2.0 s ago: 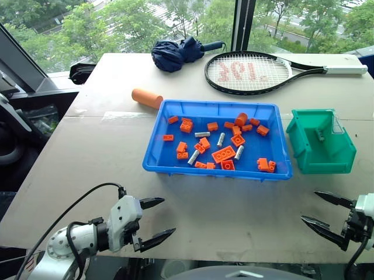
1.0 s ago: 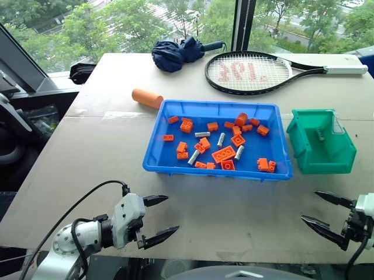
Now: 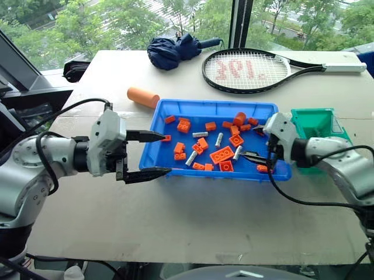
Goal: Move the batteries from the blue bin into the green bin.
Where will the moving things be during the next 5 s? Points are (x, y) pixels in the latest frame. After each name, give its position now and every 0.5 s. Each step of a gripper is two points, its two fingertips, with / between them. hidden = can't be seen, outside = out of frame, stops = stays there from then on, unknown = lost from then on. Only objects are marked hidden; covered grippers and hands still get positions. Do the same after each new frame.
silver battery: (237, 153) (235, 152) (233, 151) (232, 151) (231, 151) (230, 152) (231, 154) (247, 150) (285, 137) (307, 142) (304, 140)
silver battery: (219, 139) (216, 139) (215, 138) (213, 138) (212, 138) (212, 138) (212, 138) (213, 138) (214, 138) (215, 138) (212, 138)
silver battery: (200, 134) (197, 134) (196, 134) (194, 134) (193, 134) (192, 134) (192, 134) (193, 134) (195, 134) (196, 134) (192, 134)
small orange brick: (198, 149) (195, 149) (194, 148) (192, 148) (191, 148) (190, 148) (190, 148) (191, 148) (192, 148) (193, 148) (190, 148)
left gripper: (166, 137)/(172, 169) (169, 133)/(176, 164) (169, 133)/(176, 165) (169, 135)/(175, 166) (168, 136)/(174, 168) (166, 137)/(172, 169) (163, 138)/(170, 170) (170, 131)/(176, 164) (186, 115)/(192, 150) (196, 101)/(202, 136) (150, 108)/(161, 136)
right gripper: (252, 129)/(239, 153) (246, 137)/(233, 158) (242, 139)/(231, 160) (234, 139)/(234, 162) (226, 140)/(236, 164) (226, 143)/(240, 163) (230, 149)/(239, 159) (250, 145)/(251, 151) (290, 130)/(287, 139) (327, 111)/(316, 129) (243, 100)/(234, 126)

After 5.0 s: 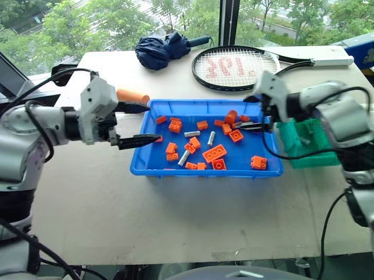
silver battery: (212, 138) (212, 138) (211, 138) (211, 139) (211, 133) (247, 114) (302, 121) (306, 131) hidden hidden hidden
left gripper: (150, 108)/(161, 136) (136, 127)/(148, 155) (142, 123)/(154, 149) (144, 121)/(156, 148) (148, 120)/(160, 147) (177, 108)/(186, 140) (209, 97)/(214, 134) (185, 103)/(193, 136) (142, 112)/(156, 140) (124, 118)/(140, 144) (127, 114)/(144, 141)
right gripper: (243, 100)/(234, 126) (209, 119)/(202, 141) (207, 131)/(199, 149) (206, 133)/(203, 149) (207, 130)/(206, 141) (248, 114)/(244, 119) (309, 114)/(295, 122) (289, 107)/(268, 125) (221, 104)/(208, 128) (184, 117)/(177, 139) (185, 123)/(180, 139)

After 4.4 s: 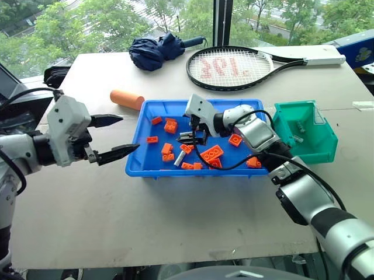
silver battery: (188, 134) (188, 136) (188, 137) (189, 139) (190, 140) (190, 140) (198, 126) (269, 115) (303, 131) hidden hidden
left gripper: (123, 118)/(140, 145) (127, 115)/(143, 141) (130, 112)/(146, 138) (134, 111)/(150, 138) (135, 116)/(149, 143) (136, 120)/(149, 147) (140, 118)/(153, 145) (178, 111)/(187, 145) (198, 113)/(203, 149) (188, 118)/(196, 150) (168, 128)/(179, 155)
right gripper: (183, 116)/(176, 139) (185, 121)/(180, 139) (186, 127)/(183, 139) (187, 131)/(183, 142) (189, 134)/(186, 143) (192, 137)/(190, 143) (200, 123)/(198, 129) (271, 112)/(266, 118) (316, 115)/(302, 124) (297, 113)/(279, 130) (251, 111)/(238, 135)

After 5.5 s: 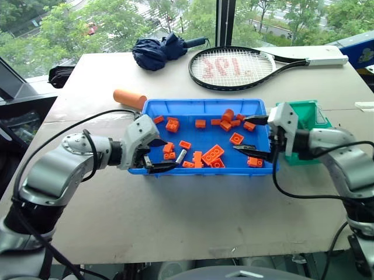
silver battery: (181, 157) (181, 157) (164, 164) (165, 166) (166, 167) (168, 164) (182, 155) (198, 144) (210, 137) (208, 137) (205, 137)
square orange brick: (237, 139) (237, 139) (242, 139) (242, 139) (244, 139) (244, 139) (244, 139) (244, 139) (245, 139) hidden hidden
small orange brick: (185, 145) (188, 145) hidden hidden hidden hidden hidden hidden (167, 145) (164, 145) (161, 146)
left gripper: (168, 143)/(179, 164) (182, 142)/(191, 156) (186, 157)/(162, 170) (174, 149)/(172, 166) (168, 152)/(163, 168) (167, 160)/(164, 167) (180, 153)/(178, 158) (197, 142)/(196, 147) (209, 131)/(209, 139) (186, 134)/(190, 150) (164, 138)/(171, 160)
right gripper: (243, 119)/(233, 147) (268, 139)/(252, 166) (273, 150)/(258, 178) (269, 142)/(255, 173) (262, 138)/(250, 170) (261, 135)/(248, 166) (265, 133)/(251, 163) (269, 130)/(253, 159) (273, 128)/(256, 156) (245, 128)/(232, 151) (218, 128)/(207, 147)

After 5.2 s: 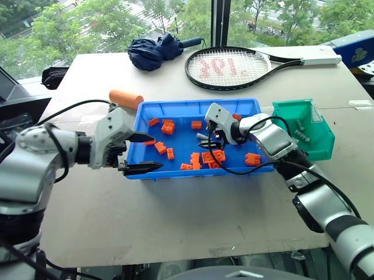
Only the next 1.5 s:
silver battery: (204, 137) (219, 117) (273, 109) (304, 121)
left gripper: (155, 139)/(163, 164) (167, 125)/(178, 153) (204, 104)/(213, 134) (216, 97)/(227, 128)
right gripper: (207, 128)/(198, 145) (221, 114)/(217, 121) (276, 108)/(270, 114) (309, 111)/(294, 122)

